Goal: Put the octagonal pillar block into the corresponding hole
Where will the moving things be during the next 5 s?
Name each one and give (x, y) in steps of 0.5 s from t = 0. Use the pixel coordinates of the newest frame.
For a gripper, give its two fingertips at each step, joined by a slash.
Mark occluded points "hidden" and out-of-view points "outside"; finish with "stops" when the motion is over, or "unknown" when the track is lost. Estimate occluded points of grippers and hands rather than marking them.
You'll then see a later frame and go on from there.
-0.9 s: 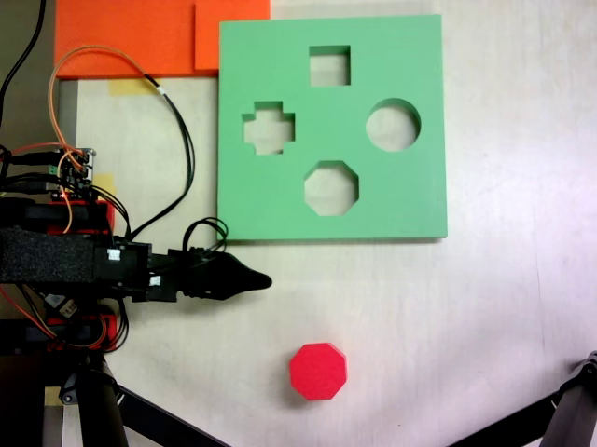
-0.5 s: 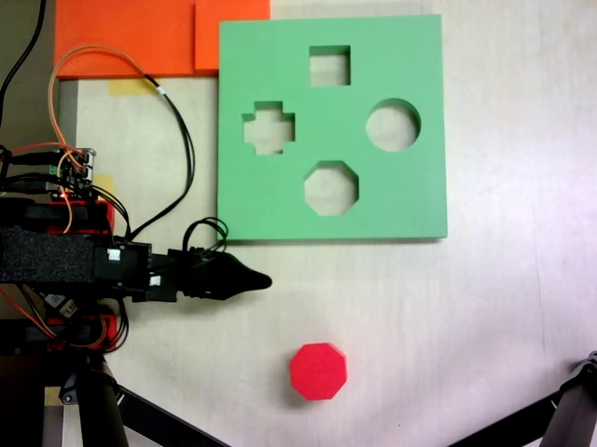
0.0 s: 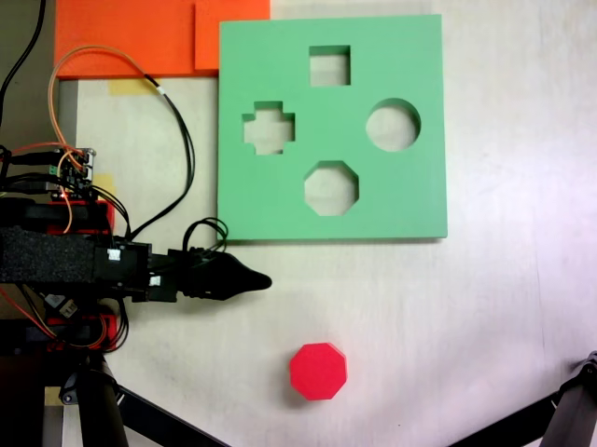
red octagonal pillar block: (318, 372) (318, 372) (318, 372) (318, 372) (318, 372) (318, 370) (311, 355) (303, 277) (338, 183) (331, 180) (330, 178)
black robot gripper: (271, 281)/(269, 282) (248, 333)/(248, 281) (260, 332)/(261, 268) (294, 388)/(301, 315) (316, 424)/(325, 346) (315, 418)/(323, 348) (302, 387)/(313, 330) (281, 307)/(296, 251) (317, 211)/(326, 156) (316, 206)/(324, 151) (316, 204)/(323, 150)

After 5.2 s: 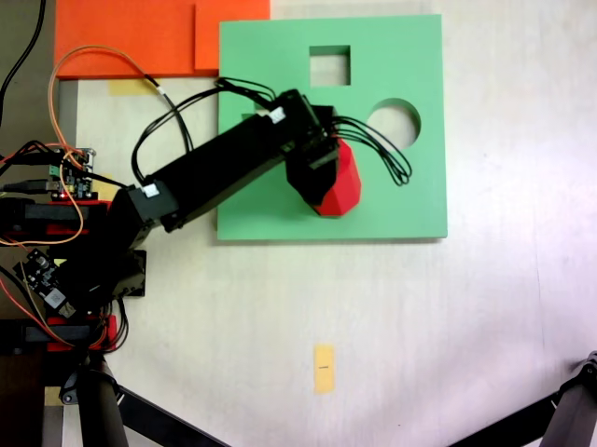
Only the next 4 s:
black robot gripper: (316, 203)/(323, 149) (314, 199)/(321, 145) (315, 200)/(321, 146) (321, 201)/(324, 148) (328, 204)/(328, 150) (330, 220)/(329, 157) (329, 227)/(326, 153) (314, 251)/(311, 206) (295, 280)/(292, 273)

